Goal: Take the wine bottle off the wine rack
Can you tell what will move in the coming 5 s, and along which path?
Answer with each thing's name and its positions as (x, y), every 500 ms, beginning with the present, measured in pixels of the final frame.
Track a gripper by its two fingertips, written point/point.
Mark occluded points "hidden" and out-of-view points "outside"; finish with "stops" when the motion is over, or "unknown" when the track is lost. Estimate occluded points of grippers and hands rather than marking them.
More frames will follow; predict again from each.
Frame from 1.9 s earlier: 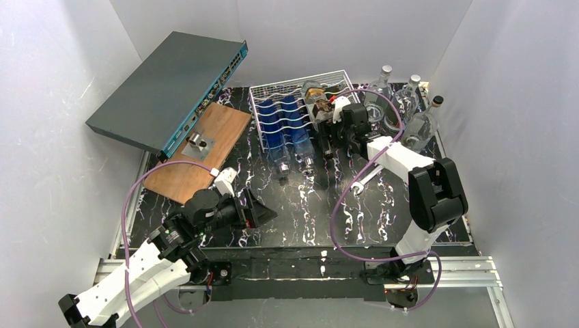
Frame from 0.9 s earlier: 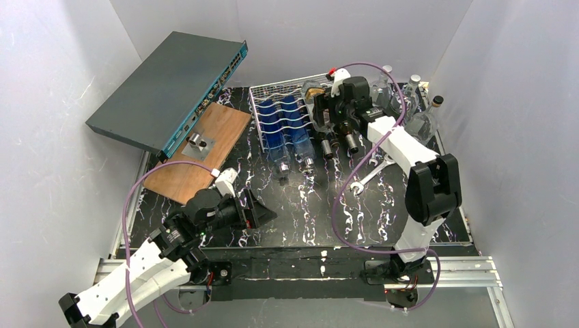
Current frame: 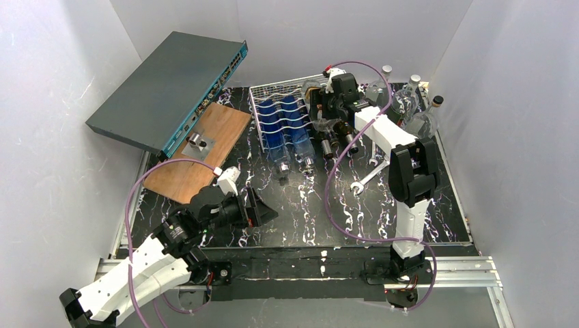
clear bottle with gold label: (320, 108) (321, 108) (324, 107) (330, 110) (333, 113) (336, 119) (337, 128) (338, 139) (339, 147) (341, 154) (343, 167)
robot's left gripper: (259, 214)/(277, 213) (258, 214)/(277, 213) (259, 215)/(278, 214) (264, 213)/(284, 213) (274, 205)/(293, 205) (288, 195)/(307, 194) (314, 189)/(335, 187) (331, 186)/(354, 183) (332, 185)/(355, 179) (327, 182)/(351, 196) (326, 186)/(330, 222)
robot's right gripper: (310, 115)/(332, 112) (312, 111)/(329, 110) (316, 109)/(332, 110) (323, 110)/(338, 114) (329, 112)/(342, 118) (331, 117)/(343, 124) (332, 127)/(343, 135) (333, 137)/(343, 146) (336, 145)/(347, 155) (336, 151)/(346, 162) (336, 167)/(347, 178)

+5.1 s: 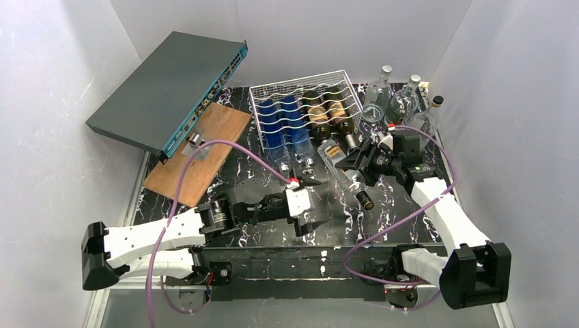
clear bottle with gold label: (343, 170) (343, 183) (343, 186) (343, 186) (343, 186) (342, 190) (340, 193) (334, 195) (320, 198) (296, 194) (266, 180)
robot's left gripper: (321, 184)/(329, 220) (354, 197)/(350, 227) (365, 197)/(360, 223) (367, 200)/(363, 217) (368, 199)/(364, 215) (367, 205)/(365, 212) (367, 206)/(364, 214) (365, 203)/(363, 210) (354, 198)/(353, 205) (336, 193)/(338, 202) (304, 169)/(308, 177)
robot's right gripper: (336, 164)/(347, 175) (336, 178)/(347, 189) (336, 179)/(346, 190) (335, 179)/(346, 190) (335, 179)/(345, 190) (335, 182)/(345, 195) (335, 185)/(345, 198) (333, 183)/(346, 198) (333, 185)/(346, 199) (334, 181)/(347, 192) (336, 172)/(352, 175)

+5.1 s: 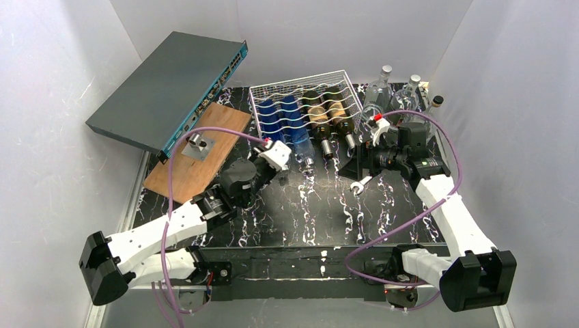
clear bottle with gold label: (257, 176) (243, 162) (248, 155) stops
robot's left gripper: (270, 148)/(277, 153) (237, 133)/(245, 134) (237, 125)/(245, 126) (231, 120)/(252, 122) (225, 130)/(254, 135) (219, 154)/(247, 158) (222, 171)/(247, 171) (239, 185)/(260, 183) (275, 206)/(302, 215) (277, 186)/(306, 192) (272, 174)/(300, 175)
robot's right gripper: (339, 171)/(354, 164) (345, 172)/(360, 159) (349, 171)/(365, 159) (350, 170)/(365, 159) (351, 173)/(366, 160) (353, 175)/(368, 160) (353, 175)/(368, 159) (351, 181)/(365, 166) stops

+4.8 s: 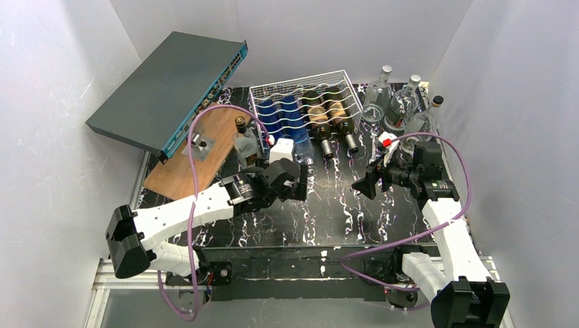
robot's left gripper: (274, 181)/(303, 185) (271, 171)/(299, 172) (271, 166)/(298, 166) (267, 158)/(293, 157) (266, 154)/(291, 151) (263, 154)/(286, 150) stops

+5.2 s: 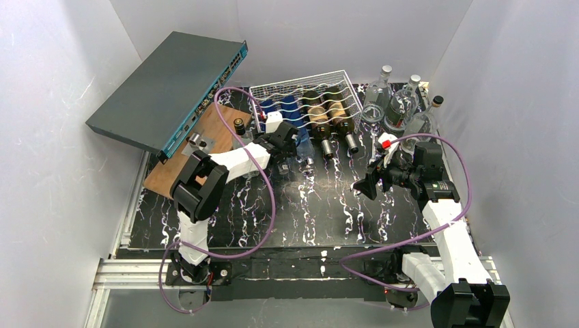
blue square glass bottle: (274, 135) (274, 137) (274, 144) (274, 151) (274, 162) (274, 169) (273, 177) (270, 187) (268, 198) (280, 202) (295, 197)
robot's left gripper: (267, 152)/(285, 149) (267, 151)/(282, 150) (266, 153)/(282, 154) (266, 163)/(282, 164) (266, 174)/(283, 176) (265, 185)/(282, 185) (263, 193)/(280, 193) (255, 204)/(273, 204) (252, 209)/(270, 210) (265, 203)/(283, 206) (276, 198)/(294, 200)
robot's right gripper: (353, 184)/(368, 167) (353, 184)/(368, 166) (353, 184)/(368, 167) (353, 184)/(368, 166) (353, 184)/(368, 166) (353, 184)/(368, 167) (353, 185)/(368, 167) (351, 193)/(362, 173) (338, 209)/(339, 183) (322, 207)/(314, 180) (303, 198)/(296, 170)

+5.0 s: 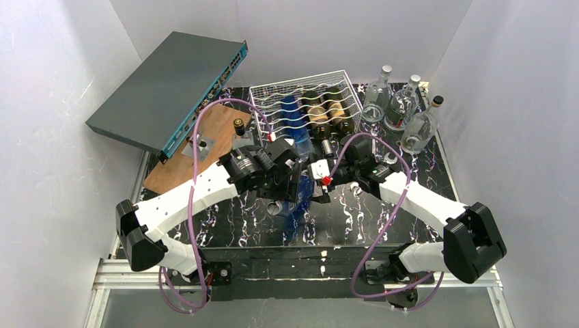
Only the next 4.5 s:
blue square glass bottle: (295, 198) (296, 194) (297, 193) (298, 193) (298, 193) (303, 190) (310, 183) (320, 174) (331, 168) (336, 167)
robot's left gripper: (276, 196)/(295, 198) (278, 194)/(296, 193) (285, 191)/(302, 187) (285, 190)/(302, 186) (281, 185)/(306, 179) (283, 168)/(309, 164) (268, 150)/(291, 162) (279, 162)/(296, 185) (281, 165)/(297, 189) (274, 168)/(291, 192)
robot's right gripper: (302, 199)/(296, 171) (301, 201)/(296, 173) (296, 203)/(290, 176) (294, 199)/(290, 178) (296, 200)/(291, 179) (299, 198)/(295, 177) (307, 190)/(304, 169) (314, 182)/(314, 162) (324, 173)/(326, 156) (330, 171)/(334, 156)

